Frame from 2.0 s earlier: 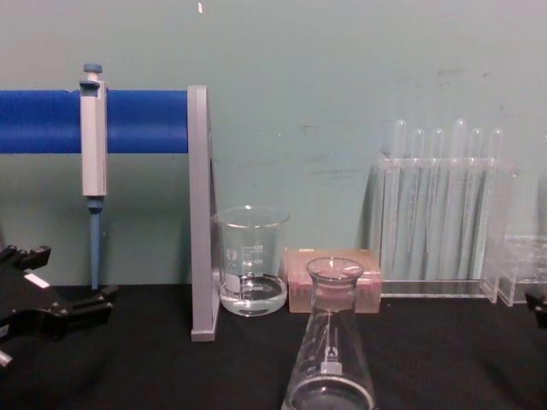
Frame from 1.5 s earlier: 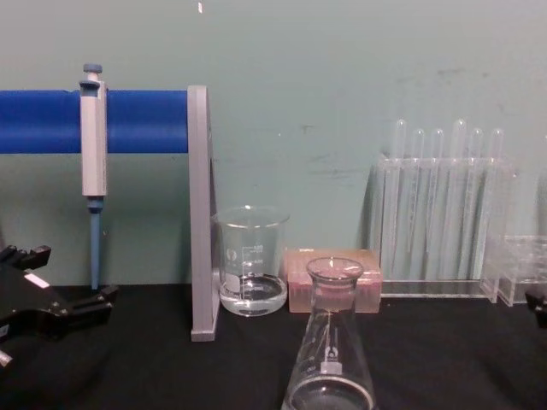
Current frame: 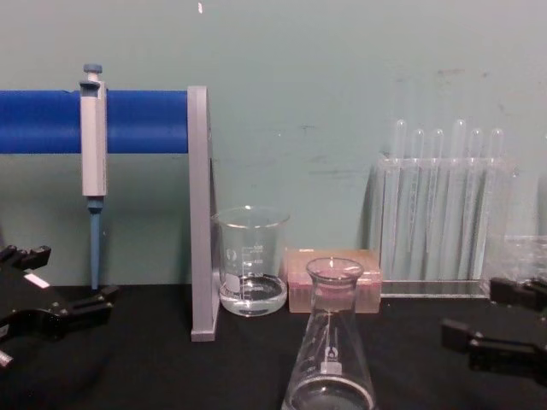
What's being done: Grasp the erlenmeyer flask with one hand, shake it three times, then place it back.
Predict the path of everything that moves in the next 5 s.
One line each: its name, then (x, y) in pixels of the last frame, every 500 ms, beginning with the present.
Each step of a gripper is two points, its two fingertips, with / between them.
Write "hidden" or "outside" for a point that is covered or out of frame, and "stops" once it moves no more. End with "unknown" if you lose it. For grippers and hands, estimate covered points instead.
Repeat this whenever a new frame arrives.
glass erlenmeyer flask: (331, 352) (331, 352) (331, 352) (331, 352) (331, 352) (332, 351) (333, 350) (334, 349) (339, 338) (358, 273) (371, 239)
robot's right gripper: (448, 328)/(494, 286) (386, 333)/(433, 289) (330, 323)/(380, 280) (297, 313)/(349, 273) (282, 309)/(335, 270) (282, 310)/(334, 270) (285, 306)/(331, 272) (297, 298)/(321, 279) (299, 290)/(323, 273) (323, 207)/(349, 193) (350, 153)/(377, 141)

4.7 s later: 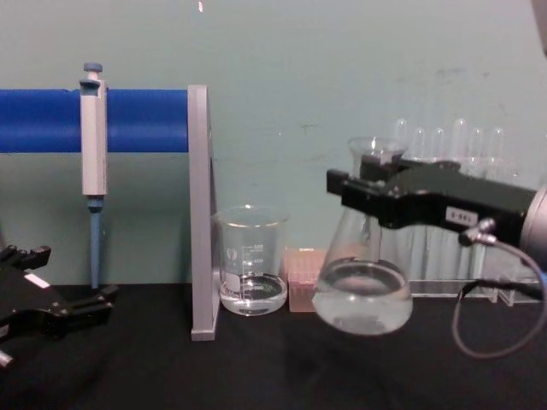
glass erlenmeyer flask: (367, 242) (375, 237) (383, 231) (380, 231) (337, 250) (314, 270) (292, 289) (297, 289) (341, 260) (385, 245) (415, 241)
robot's right gripper: (335, 175)/(362, 163) (355, 152)/(382, 140) (362, 156)/(390, 145) (351, 163)/(377, 151) (301, 179)/(327, 165) (249, 200)/(276, 182) (226, 221)/(250, 199) (240, 219)/(264, 199) (301, 190)/(327, 175) (355, 180)/(382, 169) (389, 179)/(416, 169)

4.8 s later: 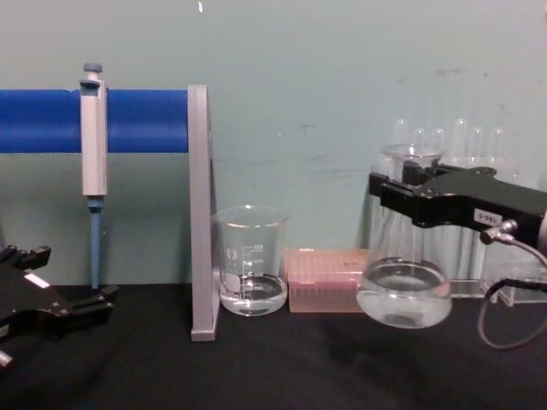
glass erlenmeyer flask: (407, 241) (427, 242) (390, 256) (340, 283) (308, 308) (306, 312) (351, 277) (401, 257) (434, 249) (444, 248) (426, 247)
robot's right gripper: (378, 178)/(405, 168) (399, 180)/(426, 170) (362, 189)/(388, 178) (296, 213)/(321, 197) (254, 240)/(277, 218) (250, 249)/(272, 225) (313, 205)/(338, 190) (376, 188)/(402, 176) (411, 185)/(438, 175) (416, 185)/(444, 176) (397, 183)/(423, 173)

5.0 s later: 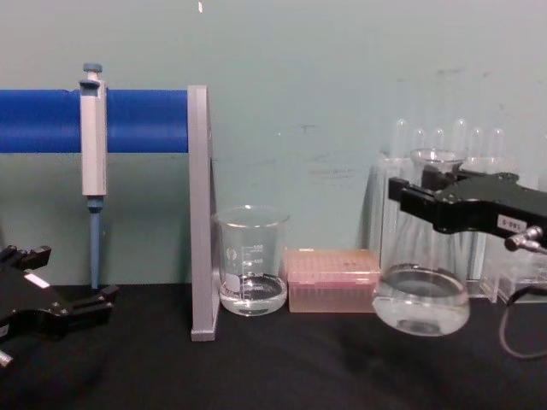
glass erlenmeyer flask: (426, 247) (387, 255) (358, 268) (344, 281) (343, 298) (341, 315) (337, 328) (335, 336) (336, 341) (337, 345) (337, 346)
robot's right gripper: (397, 183)/(423, 173) (357, 188)/(383, 176) (317, 197)/(342, 182) (305, 214)/(329, 198) (305, 231)/(329, 215) (302, 250)/(325, 235) (299, 265)/(322, 249) (295, 275)/(318, 259) (296, 284)/(319, 268) (299, 287)/(322, 271) (298, 287)/(323, 270)

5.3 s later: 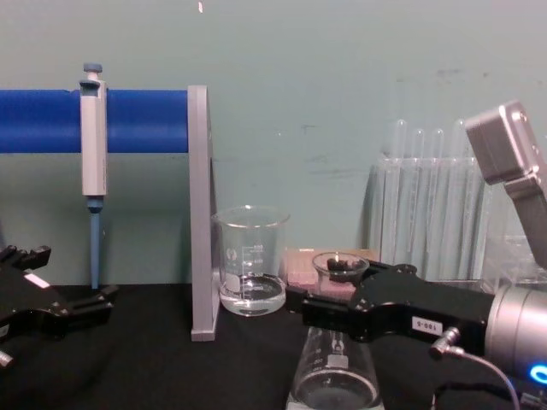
robot's right gripper: (290, 292)/(329, 266) (285, 297)/(336, 263) (296, 301)/(345, 264) (350, 318)/(394, 277) (395, 293)/(441, 257) (432, 231)/(495, 217) (430, 260)/(494, 248) (428, 281)/(492, 268) stops

